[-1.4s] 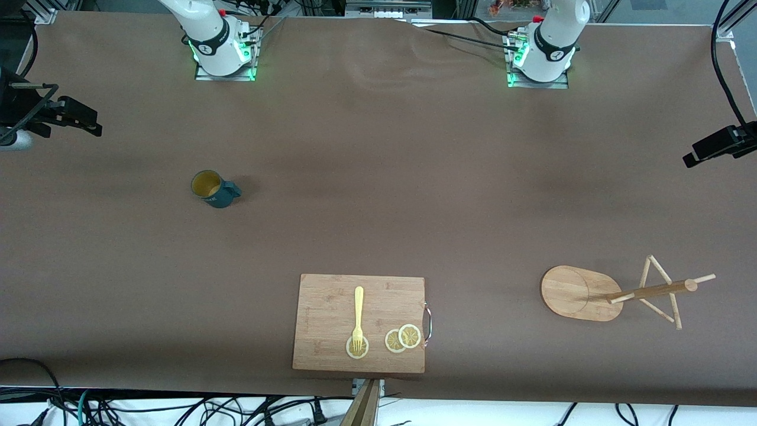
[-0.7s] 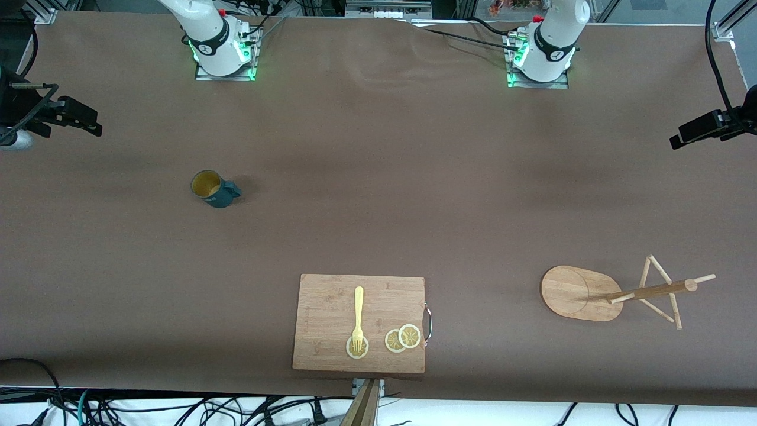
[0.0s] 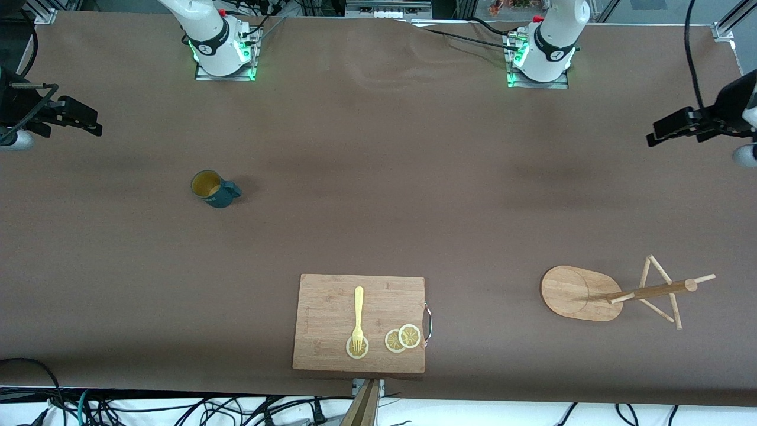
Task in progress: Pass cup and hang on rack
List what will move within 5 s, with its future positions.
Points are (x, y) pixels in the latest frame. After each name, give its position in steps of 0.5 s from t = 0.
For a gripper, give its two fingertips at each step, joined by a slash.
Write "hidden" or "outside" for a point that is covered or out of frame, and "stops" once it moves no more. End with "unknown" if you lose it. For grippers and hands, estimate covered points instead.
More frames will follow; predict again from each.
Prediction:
teal cup with yellow interior: (214, 189) (214, 189) (214, 189) (214, 189) (214, 189) (214, 189) (214, 189) (214, 189) (214, 189) (216, 189) (240, 186)
robot's left gripper: (649, 141)/(694, 136) (635, 139)/(682, 137) (611, 137)/(663, 136) (625, 139)/(673, 140) (619, 138)/(667, 140) (617, 137)/(662, 139) (615, 136)/(660, 138) (614, 135)/(660, 137) (616, 135)/(661, 137) (617, 133)/(662, 135) (619, 128)/(665, 129)
robot's right gripper: (51, 133)/(99, 132) (51, 132)/(99, 132) (52, 132)/(99, 131) (65, 125)/(111, 123) (104, 131)/(145, 128) (142, 152)/(178, 149) (154, 168)/(188, 165) (168, 187)/(199, 185) (180, 191)/(201, 191) (191, 191)/(192, 191) (213, 186)/(214, 186)

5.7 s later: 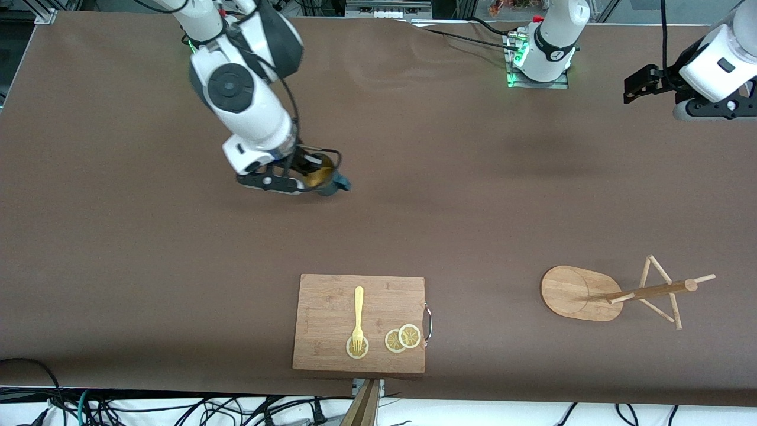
teal cup with yellow interior: (323, 176) (396, 162) (431, 167) (433, 164) (433, 164) (433, 164) (433, 164) (433, 164) (432, 166) stops
robot's left gripper: (627, 99)/(674, 99) (607, 123)/(648, 123) (617, 123)/(646, 131) (614, 131)/(630, 151) (582, 136)/(592, 164) (527, 144)/(536, 175) (480, 152)/(486, 182) (453, 142)/(457, 172) (446, 141)/(448, 170) (442, 152)/(444, 168) (442, 163)/(443, 169)
robot's right gripper: (304, 173)/(306, 174) (382, 159)/(383, 159) (413, 160)/(418, 160) (404, 164)/(433, 166) (352, 164)/(388, 171) (272, 184)/(314, 185) (176, 196)/(220, 193) (158, 199)/(200, 193) (142, 201)/(183, 194) (122, 201)/(163, 195) (62, 182)/(107, 178)

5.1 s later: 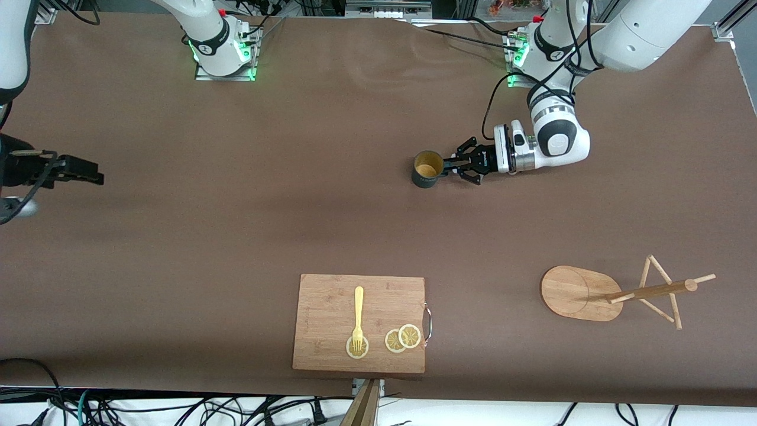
teal cup with yellow interior: (428, 169) (446, 182) (479, 179) (531, 174) (582, 179) (608, 198) (620, 212) (632, 226) (644, 241) (650, 255) (649, 263)
robot's left gripper: (443, 163)/(444, 170) (461, 174)/(462, 181) (496, 171)/(497, 178) (554, 168)/(553, 176) (607, 172)/(604, 178) (634, 197)/(629, 200) (644, 215)/(637, 217) (663, 225)/(655, 226) (664, 235)/(657, 235) (673, 253)/(664, 253) (673, 259)/(665, 258)
robot's right gripper: (55, 183)/(101, 180) (37, 178)/(83, 175) (36, 144)/(85, 141) (27, 137)/(74, 135) stops

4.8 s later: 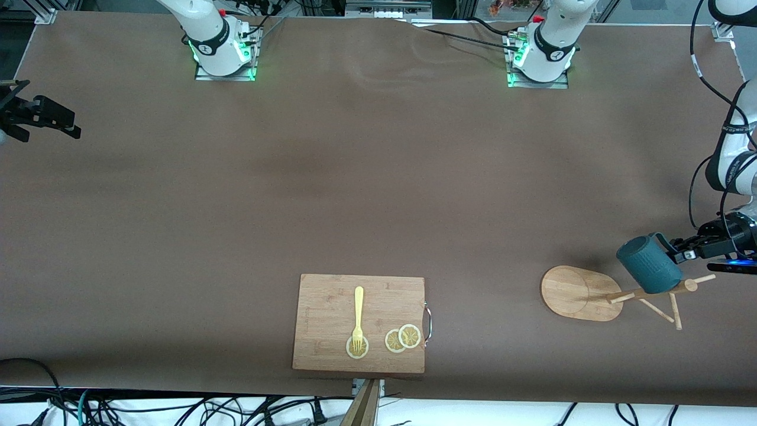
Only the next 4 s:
robot's left gripper: (673, 259)/(665, 259) (673, 258)/(665, 258) (692, 259)/(668, 258) (713, 242)/(691, 244) outside (741, 164)/outside (655, 166)/(696, 157) (594, 158)/(637, 152) (605, 150)/(648, 144)

